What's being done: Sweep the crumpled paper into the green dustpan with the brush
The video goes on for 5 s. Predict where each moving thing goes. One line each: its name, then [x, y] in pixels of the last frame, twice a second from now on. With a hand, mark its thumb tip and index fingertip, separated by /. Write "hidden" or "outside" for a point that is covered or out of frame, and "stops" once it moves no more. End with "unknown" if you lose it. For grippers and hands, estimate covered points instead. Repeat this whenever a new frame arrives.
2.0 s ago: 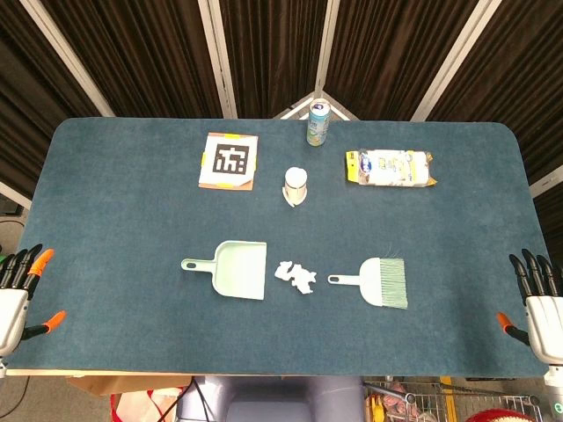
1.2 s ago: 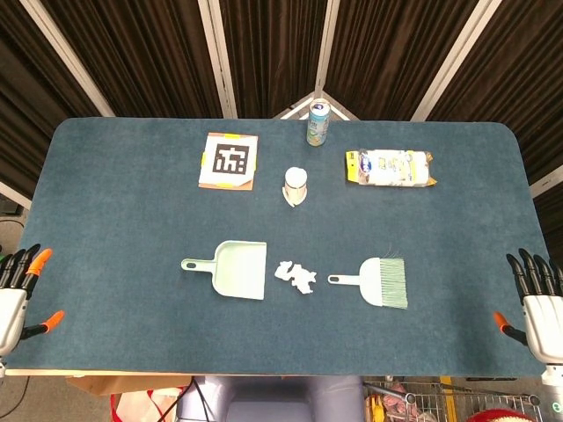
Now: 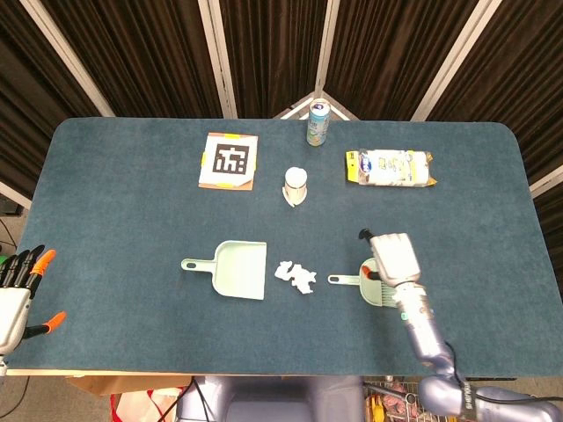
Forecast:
green hand brush: [376, 282] [376, 282] [376, 282] [376, 282] [375, 282] [372, 282] [356, 266] [366, 253] [373, 250] stops
left robot hand: [64, 314]/[54, 251] [62, 313]/[52, 251] [62, 314]/[51, 252] [62, 314]/[51, 251] [62, 314]/[51, 251] [62, 314]/[52, 251] [66, 314]/[56, 251] [82, 289]/[83, 227] [128, 258]/[134, 223] [174, 275]/[182, 245] [193, 275]/[199, 250]
right robot hand: [363, 267]/[361, 236] [343, 279]/[341, 255] [348, 285]/[347, 263] [350, 287]/[349, 269] [349, 287]/[348, 271] [347, 286]/[347, 271] [336, 266]/[338, 252] [347, 252]/[349, 237] [357, 248]/[360, 233] [362, 248]/[365, 233] [363, 248]/[366, 233]

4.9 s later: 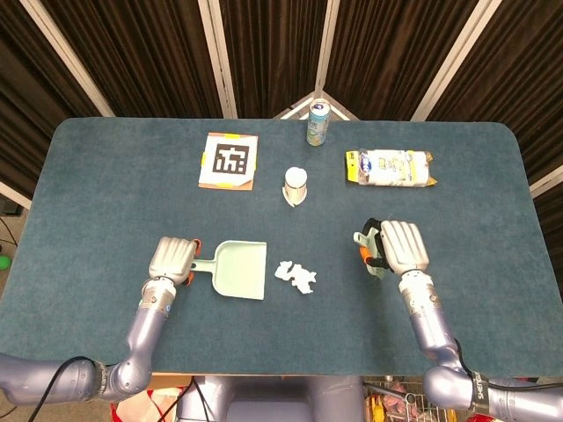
green dustpan: [232, 269] [233, 270] [239, 272] [247, 271] [255, 270] [259, 269] [264, 271] [268, 274] [268, 275] [273, 277] [277, 279]
green hand brush: [375, 250] [376, 251] [371, 257] [367, 268] [357, 276] [325, 276] [298, 274] [280, 275] [308, 272] [312, 274] [298, 274]
crumpled white paper: [296, 276] [296, 276] [296, 276] [296, 276] [299, 275] [298, 275] [289, 277] [270, 279] [272, 279] [276, 281] [280, 282]
left robot hand: [191, 275]/[197, 250] [200, 273]/[206, 252] [207, 276]/[213, 253] [214, 274]/[219, 252] [223, 273]/[228, 251] [226, 272]/[232, 250] [232, 273]/[236, 252] [236, 275]/[241, 253] [236, 276]/[241, 255] [240, 278]/[244, 257] [243, 281]/[247, 259]
right robot hand: [362, 248]/[365, 233] [365, 247]/[369, 232] [362, 254]/[364, 238] [359, 266]/[361, 250] [346, 272]/[349, 257] [318, 268]/[322, 252] [295, 262]/[302, 247] [282, 259]/[291, 242] [307, 257]/[315, 241] [311, 263]/[317, 247] [300, 260]/[309, 244]

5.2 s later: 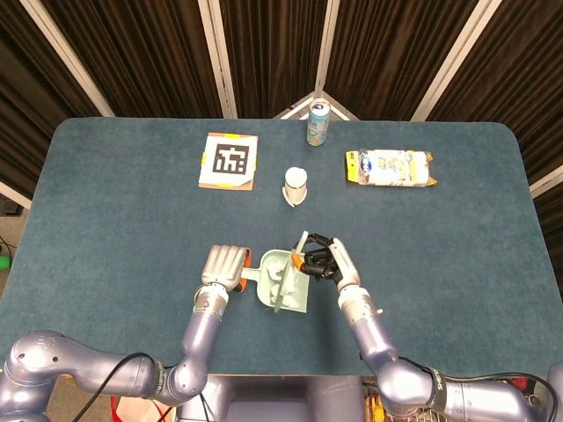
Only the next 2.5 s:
green hand brush: [289, 273] [295, 266] [338, 251] [408, 243] [441, 251] [413, 266]
left robot hand: [244, 281]/[248, 259] [233, 286]/[242, 244] [211, 270]/[216, 216] [170, 263]/[170, 206] [128, 273]/[123, 214] [100, 289]/[91, 226]
right robot hand: [294, 255]/[304, 240] [297, 249]/[309, 233] [340, 237]/[350, 221] [403, 233]/[413, 217] [440, 247]/[448, 224] [433, 273]/[441, 229]

